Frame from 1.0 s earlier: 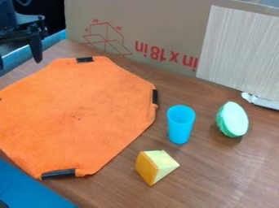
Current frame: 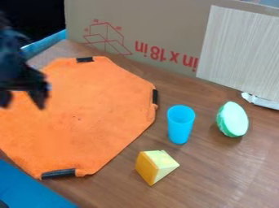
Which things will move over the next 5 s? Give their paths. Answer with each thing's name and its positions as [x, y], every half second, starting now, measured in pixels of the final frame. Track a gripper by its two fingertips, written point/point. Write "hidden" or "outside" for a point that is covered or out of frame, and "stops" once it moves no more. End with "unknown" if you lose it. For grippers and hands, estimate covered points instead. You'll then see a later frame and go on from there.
green toy cabbage half: [232, 119] [232, 119] [232, 119] [232, 119] [232, 119] [232, 119] [232, 119] [232, 119] [231, 117] [230, 116] [210, 109]
blue plastic cup: [180, 124] [180, 124] [180, 124] [180, 124] [180, 124] [180, 124] [180, 124] [180, 124] [180, 124] [180, 124] [170, 126]
black robot gripper: [4, 107]/[42, 109] [52, 118]/[87, 123] [84, 102]/[120, 101] [123, 98]/[159, 95] [161, 94]/[198, 90] [195, 92]/[231, 87] [207, 102]/[242, 96] [219, 113]/[255, 107] [217, 120]/[248, 116] [215, 127]/[242, 124] [195, 123]/[222, 119]

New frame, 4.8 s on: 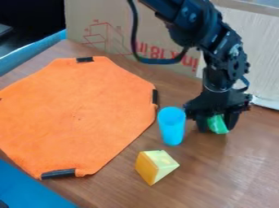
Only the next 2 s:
green toy cabbage half: [218, 119] [198, 93] [151, 90] [118, 90] [106, 89]
blue plastic cup: [172, 125] [167, 128] stops
black robot gripper: [203, 132]/[229, 130] [184, 110]/[212, 103] [138, 108]/[166, 100] [107, 107]/[132, 98] [97, 105]/[120, 96]

